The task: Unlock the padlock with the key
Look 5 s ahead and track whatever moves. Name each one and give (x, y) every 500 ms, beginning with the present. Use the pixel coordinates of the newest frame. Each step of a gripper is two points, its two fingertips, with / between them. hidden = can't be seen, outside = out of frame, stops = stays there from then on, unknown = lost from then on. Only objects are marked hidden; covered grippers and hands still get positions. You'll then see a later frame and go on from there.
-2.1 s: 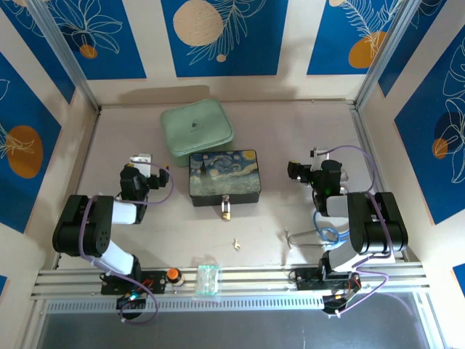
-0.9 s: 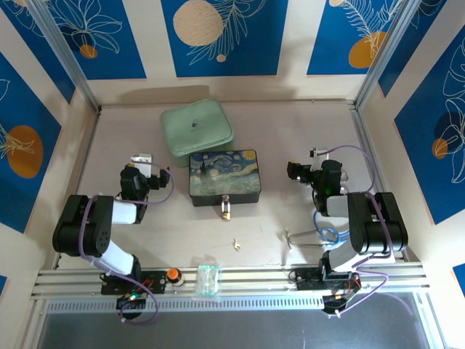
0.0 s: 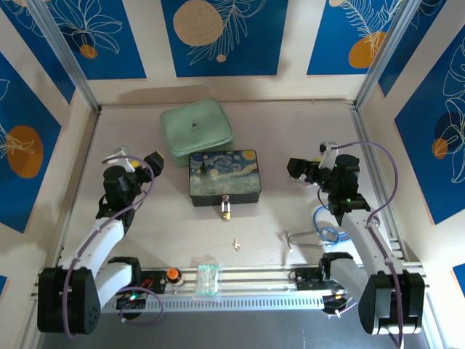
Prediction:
small brass key: (236, 245) (236, 245) (236, 245) hidden hidden hidden hidden (235, 233) (223, 223) (217, 219) (216, 219)
robot's left gripper: (138, 163)/(157, 153) (178, 194)/(197, 189) (193, 218)/(214, 213) (191, 219)/(212, 213) (190, 221)/(210, 214) (189, 222)/(210, 214) (200, 220)/(214, 213) (211, 226)/(220, 215) (218, 229)/(221, 207) (220, 222)/(220, 208) (215, 219)/(215, 213)
robot's right gripper: (291, 159)/(313, 160) (256, 205)/(278, 203) (242, 241)/(260, 236) (235, 246)/(247, 242) (235, 249)/(243, 245) (240, 246)/(241, 245) (241, 245)/(241, 244) (239, 235)/(239, 235) (231, 225)/(231, 225) (216, 218)/(216, 218) (217, 220)/(217, 220)

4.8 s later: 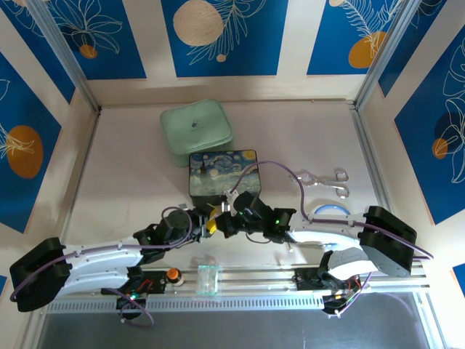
small brass key: (216, 219) (217, 220) (217, 218) (213, 205) (209, 196) (209, 197) (209, 198) (207, 199) (205, 201) stops
robot's left gripper: (216, 220)/(216, 210) (212, 219)/(212, 216) (210, 215)/(210, 215) (209, 195)/(209, 195) (208, 185)/(208, 185) (206, 183)/(206, 183) (202, 188)/(204, 185) (208, 191)/(208, 191) (204, 190)/(204, 190) (199, 190)/(199, 190) (201, 187)/(201, 187)
robot's right gripper: (217, 220)/(217, 220) (218, 221)/(218, 221) (218, 221)/(223, 219) (216, 203)/(226, 203) (211, 193)/(214, 194) (211, 191)/(211, 191) (212, 197)/(212, 197) (210, 202)/(210, 202) (209, 197)/(212, 198) (208, 196)/(210, 198) (205, 198)/(206, 200)

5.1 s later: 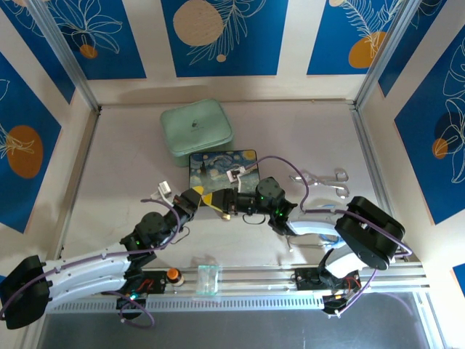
small brass key: (202, 198) (202, 197) (207, 197) (235, 203) (249, 214) (250, 212) (250, 212) (249, 214) (247, 216) (242, 221) (237, 222)
robot's left gripper: (201, 187)/(201, 187) (200, 186)/(200, 186) (195, 192)/(198, 185) (196, 202)/(219, 201) (211, 208)/(232, 213) (217, 208)/(234, 213) (221, 209)/(232, 212) (225, 210)/(230, 211) stops
robot's right gripper: (205, 198)/(206, 199) (205, 197)/(205, 197) (208, 198)/(208, 198) (238, 204)/(238, 204) (251, 215)/(251, 215) (254, 214)/(254, 214) (254, 214)/(254, 214) (254, 217)/(254, 217) (251, 219)/(252, 219) (247, 225)/(248, 225) (240, 224)/(240, 224)

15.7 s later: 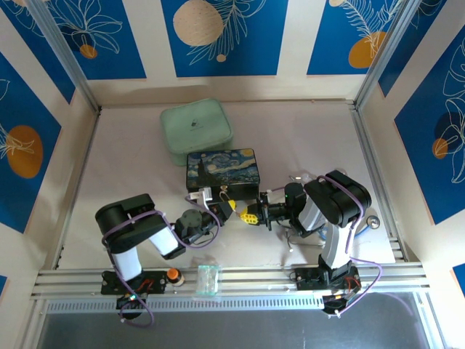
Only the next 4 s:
small brass key: (239, 214) (240, 211) (242, 211) (244, 217) (243, 231) (246, 232) (250, 229) stops
brass padlock: (229, 203) (229, 207) (228, 212) (228, 211) (227, 212) (227, 212) (227, 212) (227, 212) (223, 210)
robot's left gripper: (232, 203)/(233, 203) (234, 210)/(235, 210) (230, 215)/(233, 214) (220, 211)/(230, 207) (212, 214)/(225, 208) (209, 213)/(223, 207) (209, 212)/(223, 207) (209, 207)/(225, 204) (208, 208)/(224, 206)
robot's right gripper: (241, 214)/(241, 214) (241, 204)/(241, 204) (243, 213)/(243, 213) (247, 209)/(247, 209) (246, 232)/(246, 233) (251, 231)/(252, 231) (258, 236)/(262, 239) (250, 225)/(261, 224) (247, 224)/(256, 221)

